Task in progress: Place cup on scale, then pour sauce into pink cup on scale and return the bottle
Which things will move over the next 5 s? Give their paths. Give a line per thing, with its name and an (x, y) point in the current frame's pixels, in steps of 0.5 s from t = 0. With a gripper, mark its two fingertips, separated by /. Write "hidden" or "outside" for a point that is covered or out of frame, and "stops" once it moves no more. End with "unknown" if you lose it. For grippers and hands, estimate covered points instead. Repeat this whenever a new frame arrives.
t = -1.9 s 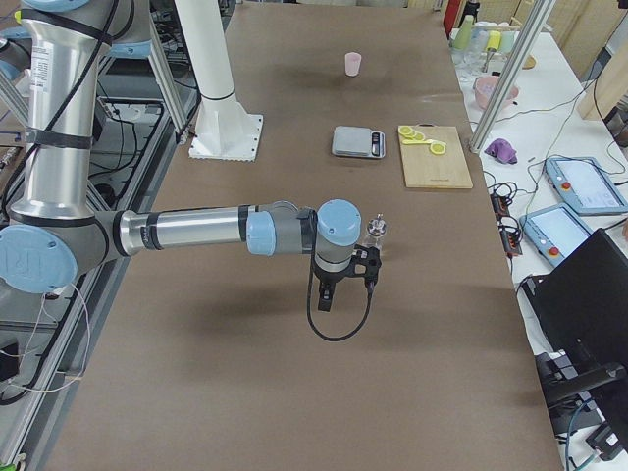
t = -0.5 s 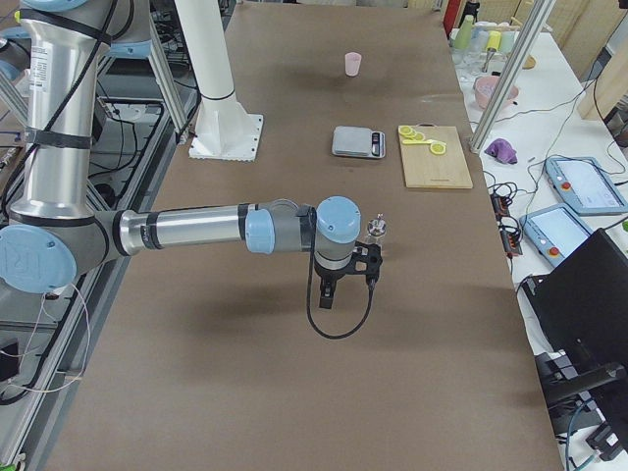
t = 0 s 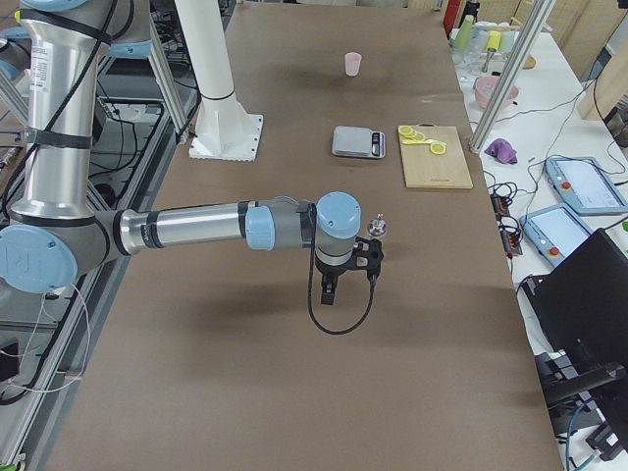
pink cup: (352, 64) (352, 64) (352, 64) (352, 64) (352, 64) (352, 64) (352, 64) (352, 64) (352, 64) (355, 63) (365, 58)
robot's left gripper: outside outside outside outside (358, 11)/(359, 19) (357, 32)/(359, 41) (355, 45)/(356, 54) (352, 51)/(353, 60) (350, 56)/(351, 63) (351, 59)/(351, 59) (361, 48)/(361, 48)

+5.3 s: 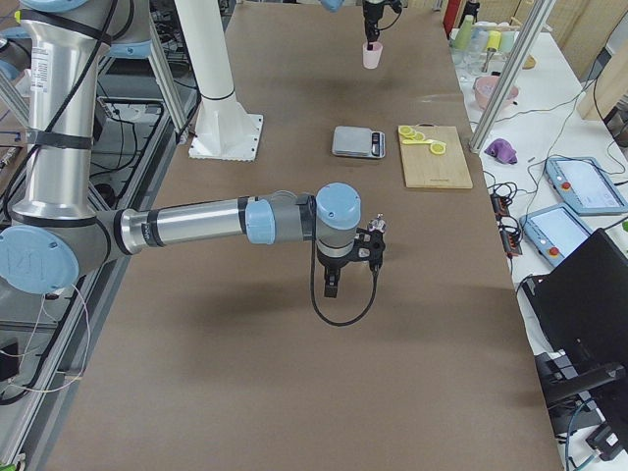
pink cup: (372, 55) (368, 85) (364, 109) (359, 124) stops
robot's left gripper: (368, 51)/(368, 51) (361, 80)/(361, 80) (358, 107)/(359, 107) (354, 122)/(354, 122) (352, 124)/(353, 125) (352, 107)/(362, 117) (361, 76)/(371, 86) (366, 63)/(376, 73) stops
robot's right gripper: (334, 258)/(331, 291) (335, 257)/(333, 290) (335, 255)/(333, 288) (335, 254)/(333, 286) (335, 253)/(333, 286) (338, 250)/(337, 283) (342, 239)/(343, 271) (352, 233)/(362, 263) (357, 221)/(364, 247) (351, 218)/(356, 245) (353, 228)/(359, 252)

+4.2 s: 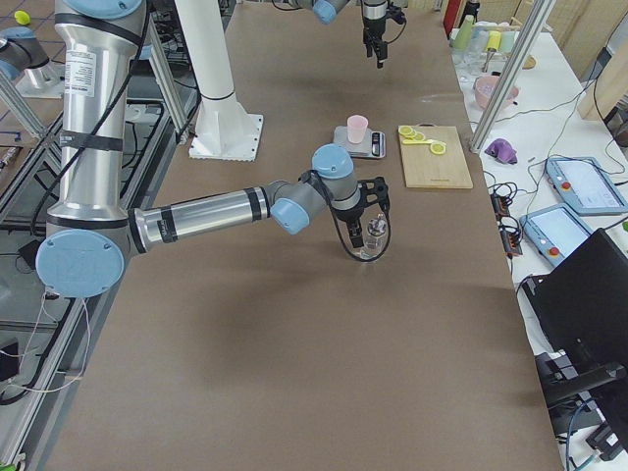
robot's right gripper: (355, 218)/(360, 244) (352, 223)/(357, 249) (353, 228)/(359, 252) (356, 228)/(362, 252) (358, 232)/(364, 254) (360, 236)/(367, 259) (365, 235)/(372, 257) (367, 234)/(375, 256) (370, 235)/(377, 257) (372, 231)/(379, 253) (374, 230)/(380, 251)

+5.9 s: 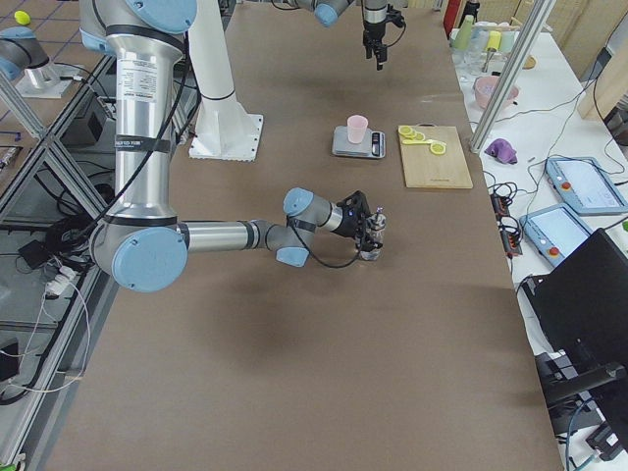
clear glass sauce bottle: (373, 236) (378, 218) (380, 199) (378, 179) (376, 160) (369, 149) (362, 139) (361, 137) (361, 134) (360, 134) (362, 141)
robot's left gripper: (368, 60)/(378, 71) (369, 60)/(379, 70) (370, 57)/(380, 68) (373, 52)/(383, 62) (373, 43)/(383, 54) (371, 40)/(381, 49) (372, 37)/(383, 47) stops
robot's right gripper: (376, 231)/(381, 246) (377, 215)/(383, 230) (388, 192)/(396, 206) (395, 175)/(404, 184) (378, 160)/(387, 165) (367, 155)/(375, 156) (364, 144)/(371, 140) (365, 141)/(372, 134) (364, 138)/(370, 128) (363, 135)/(369, 124) (363, 144)/(370, 132)

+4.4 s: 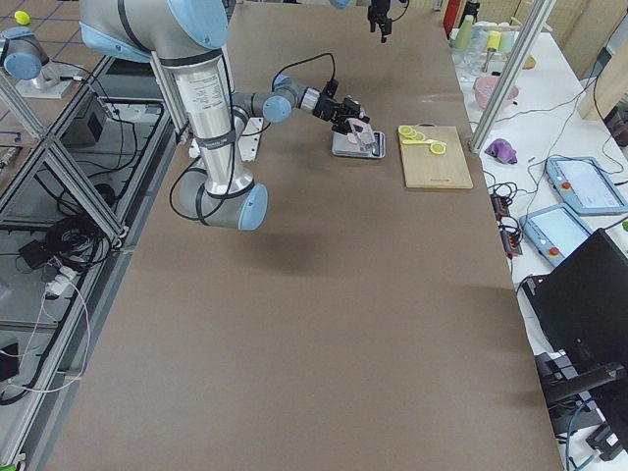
clear glass sauce bottle: (360, 132) (361, 139) (363, 144) (366, 144) (370, 142) (373, 141) stops
robot's right gripper: (363, 134)/(369, 123) (363, 141)/(370, 130) (365, 149)/(371, 137) (367, 148)/(373, 135) (372, 149)/(377, 136) (377, 147)/(381, 133) (378, 145)/(383, 131) (375, 147)/(379, 137) (371, 141)/(377, 136) (375, 138)/(380, 138) (378, 143)/(381, 150)

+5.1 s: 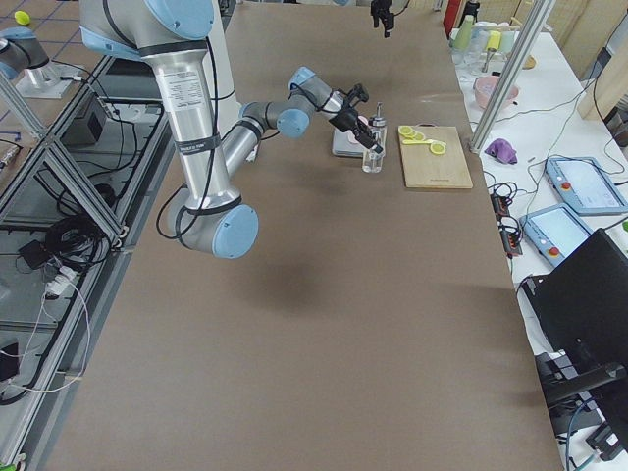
clear glass sauce bottle: (375, 142) (381, 162) (387, 183) (391, 199) (390, 206) (388, 212) (387, 215) stops
robot's right gripper: (378, 145)/(381, 153) (384, 167)/(386, 179) (394, 186)/(394, 200) (397, 196)/(397, 210) (396, 203)/(396, 217) (392, 209)/(393, 223) (392, 210)/(393, 225) (392, 215)/(393, 229) (391, 211)/(392, 229) (388, 210)/(390, 231) (377, 206)/(379, 228)

